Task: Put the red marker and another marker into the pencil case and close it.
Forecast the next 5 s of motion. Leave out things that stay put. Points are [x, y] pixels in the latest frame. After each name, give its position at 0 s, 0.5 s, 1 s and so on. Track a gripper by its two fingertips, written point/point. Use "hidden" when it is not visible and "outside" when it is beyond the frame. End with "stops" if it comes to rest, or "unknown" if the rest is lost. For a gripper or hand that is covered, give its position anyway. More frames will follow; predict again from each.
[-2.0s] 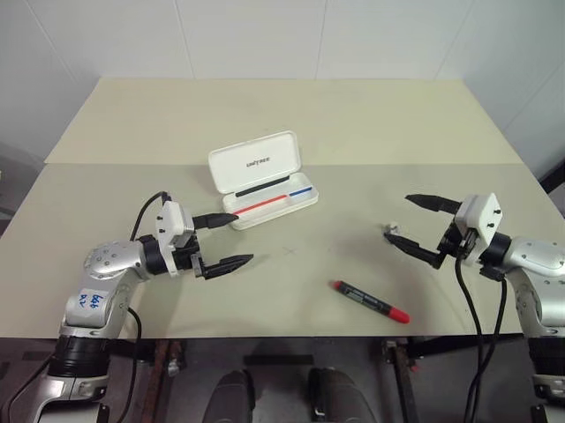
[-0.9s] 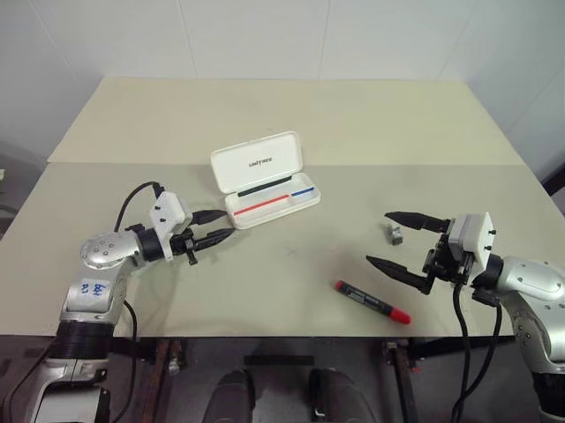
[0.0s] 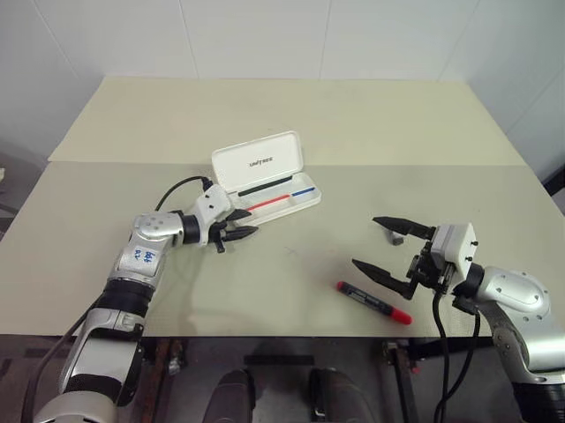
white pencil case: [264, 181] [264, 181] [266, 181] [292, 203] [292, 217] [289, 219] [289, 219] [289, 219] [288, 220] [285, 220] [282, 220]
red and black marker: [372, 301] [372, 301] [372, 301] [372, 301] [372, 301] [372, 301] [372, 301] [372, 301] [371, 301] [369, 293] [372, 276]
left gripper: [252, 212]/[259, 228] [261, 217]/[268, 234] [261, 218]/[265, 226] [273, 243]/[276, 250] [271, 256]/[272, 271] [271, 256]/[270, 284] [270, 243]/[270, 284] [257, 226]/[256, 276] [240, 243]/[235, 293] [238, 238]/[235, 287] [237, 231]/[237, 279]
right gripper: [373, 219]/[351, 259] [369, 215]/[349, 258] [367, 209]/[348, 255] [365, 210]/[348, 255] [365, 213]/[349, 258] [365, 216]/[349, 261] [367, 220]/[351, 264] [376, 246]/[359, 284] [374, 273]/[359, 307] [367, 279]/[356, 299] [363, 268]/[358, 278]

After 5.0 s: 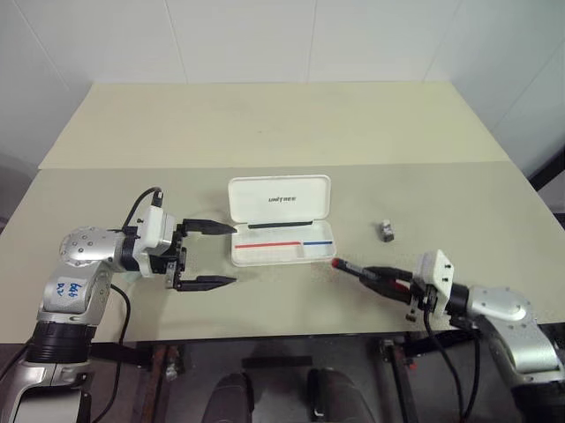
white pencil case: [282, 220] [278, 221] [275, 221] stops
red and black marker: [372, 276] [336, 241] [298, 230] [278, 233] stops
green-capped highlighter: [153, 258] [148, 261] [144, 263] [138, 266] [138, 266] [136, 267] [134, 268] [132, 269] [132, 269] [147, 256] [173, 238]
left gripper: [237, 231]/[237, 279] [217, 224]/[224, 270] [212, 217]/[222, 260] [220, 215]/[233, 258] [222, 211]/[236, 255] [190, 225]/[208, 263] [150, 242]/[174, 273] [110, 259]/[139, 283] [120, 261]/[141, 277] [139, 252]/[154, 263] [166, 234]/[179, 247]
right gripper: [363, 268]/[358, 278] [328, 235]/[328, 249] [291, 223]/[290, 236] [274, 226]/[274, 238] [270, 210]/[271, 249] [280, 206]/[280, 249] [296, 208]/[294, 255] [313, 209]/[309, 260] stops

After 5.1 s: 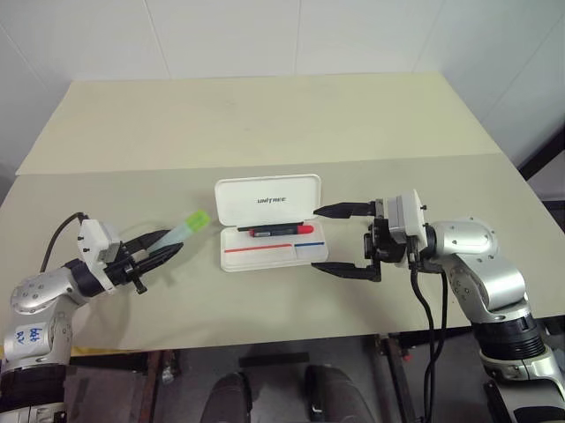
green-capped highlighter: [178, 234] [212, 240] [243, 245] [261, 249] stops
small gray eraser: hidden hidden hidden [377, 228] [377, 228] [377, 228] [377, 228] [377, 226] [374, 225] [345, 227] [303, 239]
left gripper: [171, 230]/[184, 243] [206, 234]/[215, 251] [236, 239]/[242, 255] [258, 243]/[262, 260] [259, 240]/[262, 261] [262, 230]/[265, 268] [257, 211]/[261, 253] [251, 202]/[256, 245] [240, 203]/[246, 247] [227, 204]/[231, 249] [223, 212]/[229, 256]
right gripper: [313, 212]/[311, 263] [322, 213]/[317, 264] [333, 214]/[324, 264] [340, 214]/[327, 263] [340, 215]/[327, 263] [347, 214]/[331, 259] [376, 216]/[349, 240] [385, 218]/[360, 223] [377, 215]/[366, 219] [340, 218]/[333, 226] [296, 234]/[293, 246]

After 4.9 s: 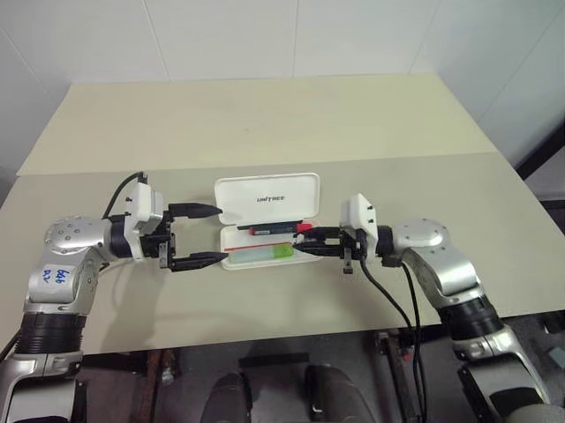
white pencil case: [268, 222] [268, 222] [268, 222] [266, 222] [266, 222] [266, 222] [269, 222] [270, 223] [270, 224] [279, 239] [279, 246]
small gray eraser: [304, 239] [302, 241] [302, 247] [308, 247] [308, 247] [309, 247] [311, 247] [311, 247] [311, 247] [319, 249] hidden
left gripper: [222, 211]/[229, 255] [225, 217]/[231, 261] [225, 218]/[232, 262] [221, 216]/[229, 258] [210, 215]/[220, 250] [196, 214]/[203, 232] [181, 184]/[185, 189] [202, 185]/[205, 189] [223, 185]/[226, 190] [244, 202]/[245, 206] [265, 231]/[266, 234]
right gripper: [297, 234]/[292, 246] [295, 237]/[293, 248] [292, 240]/[292, 255] [301, 230]/[303, 258] [340, 219]/[337, 255] [376, 202]/[365, 242] [379, 196]/[365, 235] [377, 198]/[362, 237] [374, 200]/[358, 239] [372, 203]/[356, 241] [372, 208]/[355, 246]

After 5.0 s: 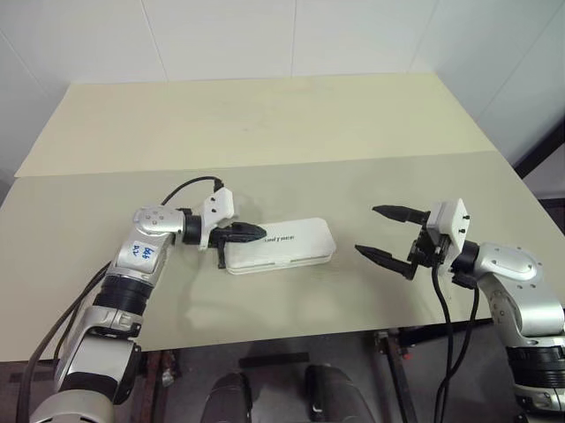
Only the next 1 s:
left gripper: [265, 231]/[266, 234] [256, 224]/[258, 231] [243, 214]/[247, 224]

